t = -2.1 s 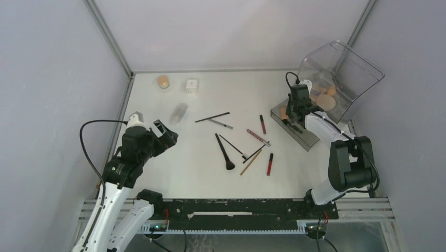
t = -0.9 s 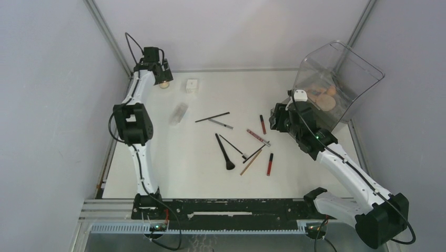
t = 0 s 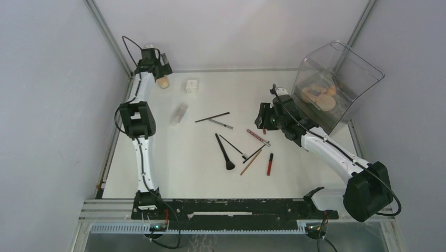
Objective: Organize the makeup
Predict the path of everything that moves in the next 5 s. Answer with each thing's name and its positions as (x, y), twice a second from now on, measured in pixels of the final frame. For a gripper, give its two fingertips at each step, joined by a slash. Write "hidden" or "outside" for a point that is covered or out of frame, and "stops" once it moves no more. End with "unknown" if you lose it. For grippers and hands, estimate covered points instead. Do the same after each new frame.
round peach jar with gold base: (163, 81) (164, 81) (165, 82) (167, 82) (173, 86) (177, 89) (179, 93) (180, 95) hidden hidden hidden
robot's left gripper: (154, 77)/(169, 71) (158, 77)/(169, 66) (157, 79)/(167, 67) (161, 82)/(169, 73) (166, 84)/(173, 77) (175, 94)/(186, 87) (177, 97)/(185, 93) (178, 92)/(189, 90) (202, 146)/(213, 147) (202, 158)/(218, 159) (164, 142)/(184, 135)
robot's right gripper: (255, 122)/(266, 122) (252, 122)/(263, 122) (250, 122)/(260, 122) (248, 123)/(258, 122) (245, 121)/(255, 121) (243, 123)/(254, 122) (245, 122)/(256, 121) (254, 120)/(265, 120) (268, 134)/(279, 134) (263, 145)/(274, 145) (229, 167)/(245, 161)

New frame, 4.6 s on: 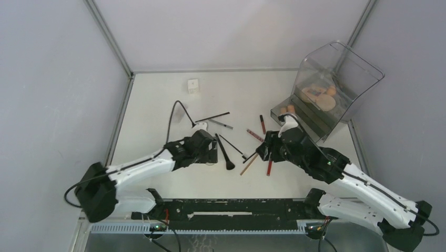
round peach jar with gold base: (210, 159) hidden hidden hidden hidden (213, 155) hidden (300, 127) hidden hidden hidden
robot's left gripper: (198, 155)/(216, 156) (154, 147)/(173, 139) (151, 155)/(170, 147) (151, 155)/(171, 147) (152, 155)/(172, 147) (153, 155)/(173, 147) (158, 152)/(178, 145) (163, 149)/(182, 143) (169, 143)/(188, 137) (169, 96)/(188, 91) (178, 83)/(195, 80)
robot's right gripper: (257, 150)/(268, 149) (216, 168)/(232, 161) (201, 164)/(212, 158) (198, 162)/(212, 154) (199, 157)/(211, 151) (200, 153)/(210, 148) (271, 120)/(283, 121) (300, 120)/(312, 124) (297, 118)/(311, 123) (282, 115)/(298, 118) (275, 117)/(291, 120)

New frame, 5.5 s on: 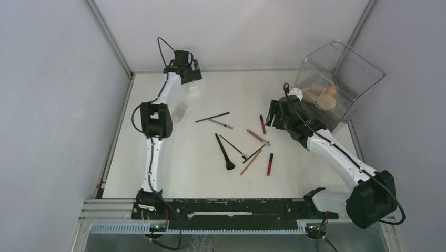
small white cube box: (194, 88) (194, 88) (194, 89) hidden hidden (207, 159) (207, 159) (207, 159) (206, 161) hidden hidden
robot's left gripper: (184, 82)/(199, 78) (187, 86)/(201, 81) (190, 86)/(199, 83) (189, 88)/(200, 85) (195, 138)/(207, 138) (198, 156)/(216, 154) (159, 140)/(179, 133) (139, 153)/(159, 143) (140, 152)/(160, 143) (141, 151)/(161, 142) (149, 149)/(169, 140)
robot's right gripper: (267, 119)/(282, 121) (265, 117)/(280, 119) (264, 117)/(279, 119) (261, 120)/(277, 121) (265, 139)/(281, 140) (264, 146)/(280, 147) (224, 162)/(240, 157) (196, 157)/(213, 156) (202, 159)/(217, 160) (218, 154)/(230, 152) (293, 123)/(306, 127)

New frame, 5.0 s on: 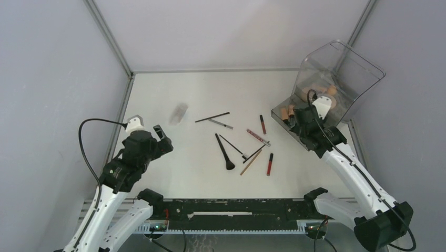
small white cube box: hidden hidden hidden hidden (305, 125) (306, 120) hidden (308, 108) stops
clear plastic bottle: (179, 113) (179, 113) (179, 113) (179, 113) (179, 113) (179, 113) (179, 113) (179, 113) (179, 114) (178, 115) (205, 114)
robot's left gripper: (149, 149)/(169, 140) (151, 147)/(171, 139) (151, 147)/(171, 139) (152, 146)/(172, 139) (153, 146)/(173, 139) (154, 145)/(174, 138) (160, 144)/(179, 138) (163, 125)/(182, 121) (171, 113)/(185, 113) (177, 116)/(182, 116) (198, 115)/(204, 115)
robot's right gripper: (297, 125)/(309, 129) (308, 130)/(320, 135) (306, 129)/(317, 134) (306, 120)/(317, 124) (305, 114)/(316, 118) (313, 130)/(313, 130) (308, 114)/(308, 114) (313, 117)/(314, 117) (311, 122)/(313, 123) (310, 122)/(312, 123) (299, 122)/(306, 125)

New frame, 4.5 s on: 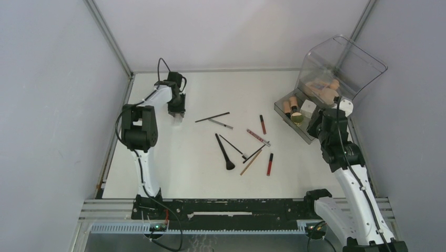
clear plastic bottle: (178, 115) (207, 114) (230, 135) (234, 141) (258, 141) (304, 132) (315, 132) (314, 132) stops
robot's left gripper: (178, 116)/(182, 116) (203, 116)/(209, 116) (229, 136)/(234, 138) (235, 141)/(240, 143) (231, 143)/(242, 149) (216, 136)/(231, 144) (215, 137)/(230, 145) (215, 139)/(230, 146) stops
robot's right gripper: (310, 122)/(313, 123) (295, 123)/(302, 126) (255, 133)/(264, 136) (237, 133)/(246, 137) (245, 131)/(249, 134) (315, 125)/(321, 131) (319, 121)/(326, 127) (316, 122)/(323, 128) (315, 120)/(323, 127) (317, 121)/(320, 123) (309, 132)/(309, 132)

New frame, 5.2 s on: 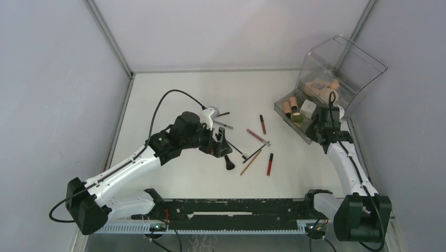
round peach jar with gold base: (297, 119) (297, 119) (297, 119) (297, 119) (297, 119) hidden hidden hidden (313, 110) stops
small white cube box: (308, 108) (308, 108) (308, 108) (308, 108) (307, 107) hidden hidden hidden (318, 105) stops
clear plastic bottle: (311, 128) (311, 127) (310, 125) hidden hidden hidden hidden hidden (324, 115) stops
smoky clear organizer drawer: (301, 116) (301, 116) (301, 116) (301, 116) (301, 116) (306, 114) (315, 107) stops
beige foundation tube with black cap: (287, 109) (287, 109) (287, 109) (287, 109) (287, 109) (291, 106) (300, 101) stops
beige foundation tube with black cap: (293, 104) (293, 104) (293, 104) (293, 104) (293, 104) hidden hidden hidden (305, 97) stops
robot's left gripper: (217, 143)/(232, 150) (218, 143)/(233, 150) (219, 143)/(233, 150) (219, 144)/(233, 151) (217, 145)/(232, 151) (201, 136)/(218, 138) (203, 139)/(220, 141) (211, 140)/(227, 142) (240, 138)/(256, 141) (291, 118)/(302, 116) (297, 112)/(307, 107)
robot's right gripper: (308, 133)/(308, 133) (311, 130)/(311, 130) (311, 138)/(311, 138) (312, 138)/(312, 138) (308, 125)/(308, 125) (286, 128)/(286, 128) (307, 114)/(307, 114) (311, 93)/(314, 94) (360, 66)/(371, 74) (373, 70)/(382, 80) (371, 70)/(379, 79)

